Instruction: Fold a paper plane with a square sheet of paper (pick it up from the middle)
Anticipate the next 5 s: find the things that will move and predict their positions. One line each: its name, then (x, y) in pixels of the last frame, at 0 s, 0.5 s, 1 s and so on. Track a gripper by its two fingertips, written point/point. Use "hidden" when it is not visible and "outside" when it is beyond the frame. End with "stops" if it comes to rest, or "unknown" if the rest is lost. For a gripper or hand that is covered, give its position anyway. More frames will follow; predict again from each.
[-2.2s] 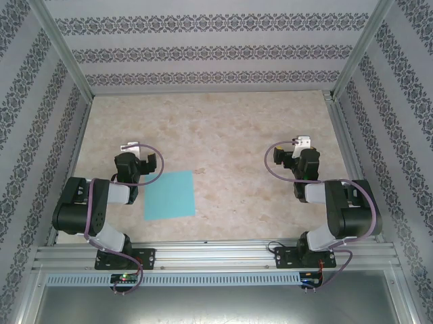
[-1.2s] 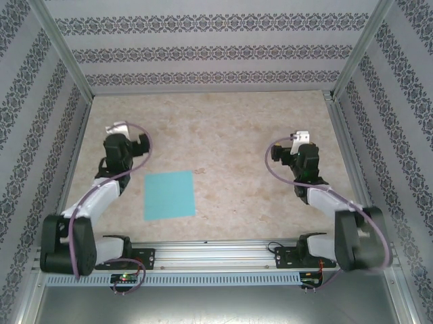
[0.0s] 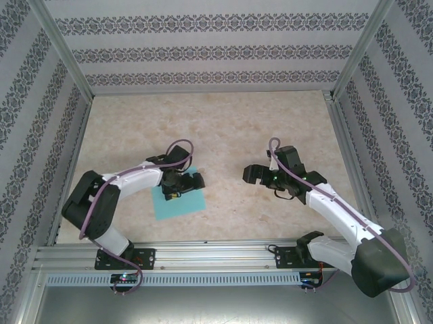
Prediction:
light blue square paper sheet: (177, 193) (197, 188) (199, 188) (207, 188) (222, 188) (229, 188) (229, 188) (229, 187) (226, 183) (217, 174) (208, 170)
robot's left gripper: (179, 195)/(200, 188) (202, 180)/(223, 174) (144, 184)/(165, 171) (146, 185)/(168, 175) (166, 181)/(186, 173) (173, 178)/(194, 171) (173, 178)/(194, 171) (173, 178)/(193, 171) (173, 177)/(193, 171) (171, 176)/(192, 169) (176, 176)/(195, 167)
robot's right gripper: (246, 175)/(266, 179) (246, 175)/(264, 181) (194, 167)/(208, 170) (197, 176)/(209, 178) (228, 176)/(240, 181) (218, 170)/(240, 169) (220, 184)/(243, 180) (219, 188)/(241, 185) (222, 187)/(238, 185) (212, 168)/(220, 169) (208, 165)/(217, 171)

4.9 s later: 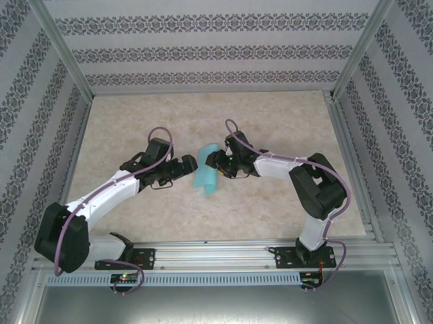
light blue square paper sheet: (208, 169) (213, 176) (219, 178) stops
robot's left gripper: (175, 175)/(194, 166) (180, 180)/(200, 171) (183, 179)/(202, 171) (183, 178)/(203, 170) (183, 178)/(202, 170) (183, 178)/(202, 170) (183, 178)/(202, 170) (195, 173)/(196, 173) (208, 171)/(209, 170) (196, 168)/(197, 168) (190, 169)/(191, 169)
robot's right gripper: (207, 164)/(215, 169) (215, 172)/(227, 178) (225, 175)/(237, 180) (225, 177)/(239, 182) stops

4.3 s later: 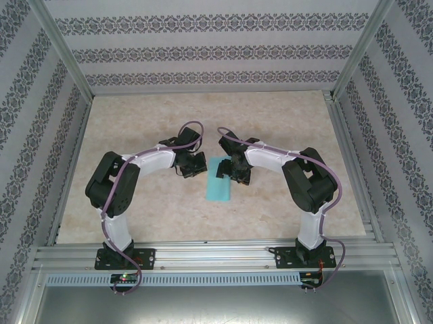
robot's left gripper: (204, 171)/(205, 171) (190, 169)/(190, 169) (192, 170)/(192, 170) (196, 171)/(196, 171) (208, 171)/(208, 171) (211, 173)/(211, 172) stops
robot's right gripper: (223, 178)/(239, 183) (222, 178)/(240, 183) (222, 177)/(240, 183) (222, 177)/(240, 183) (222, 177)/(240, 183) (222, 178)/(240, 183) (222, 178)/(240, 183) (222, 176)/(239, 182) (222, 162)/(223, 163) (221, 174)/(221, 174) (224, 181)/(224, 181)

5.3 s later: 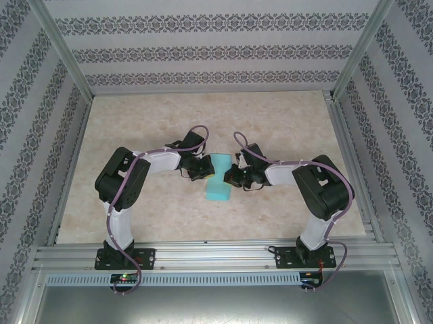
robot's right gripper: (224, 181)/(225, 181) (225, 184)/(225, 185) (224, 188)/(225, 188) (224, 193)/(224, 193) (222, 191)/(223, 191) (225, 199)/(225, 199) (224, 200)/(225, 200) (225, 168)/(225, 168) (226, 174)/(226, 175) (226, 162)/(227, 162) (228, 167)/(229, 167)

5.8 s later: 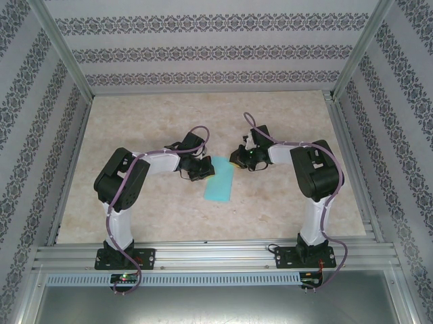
robot's left gripper: (213, 176)/(213, 175) (213, 176)/(213, 176) (212, 177)/(213, 177) (211, 179)/(212, 179) (211, 179)/(212, 179) (210, 180)/(212, 179) (210, 180)/(211, 180) (209, 181)/(211, 180) (209, 180)/(213, 178) (203, 178)/(212, 174) (205, 183)/(214, 178)
robot's right gripper: (230, 162)/(231, 163) (230, 157)/(231, 158) (232, 159)/(233, 160) (223, 187)/(224, 188) (225, 201)/(226, 201) (223, 198)/(225, 199) (226, 196)/(228, 197) (224, 161)/(226, 162) (225, 162)/(227, 164) (227, 163)/(231, 166) (226, 181)/(230, 183)

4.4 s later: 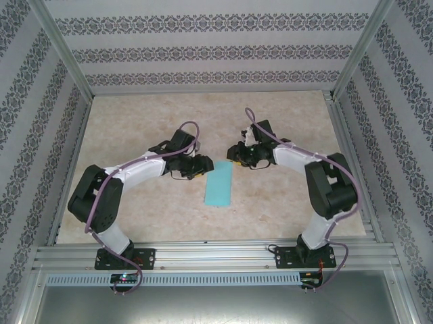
robot's left gripper: (204, 173)/(213, 170) (205, 182)/(214, 178) (205, 185)/(214, 180) (206, 186)/(216, 181) (204, 186)/(215, 180) (206, 186)/(216, 181) (209, 185)/(217, 180) (212, 181)/(215, 178) (213, 174)/(214, 173) stops
robot's right gripper: (226, 158)/(231, 161) (226, 181)/(229, 183) (227, 184)/(231, 186) (227, 185)/(230, 186) (227, 185)/(230, 186) (227, 184)/(230, 186) (226, 184)/(230, 186) (226, 183)/(231, 186) (231, 175)/(239, 176) (205, 196)/(217, 189) (209, 194)/(218, 188)

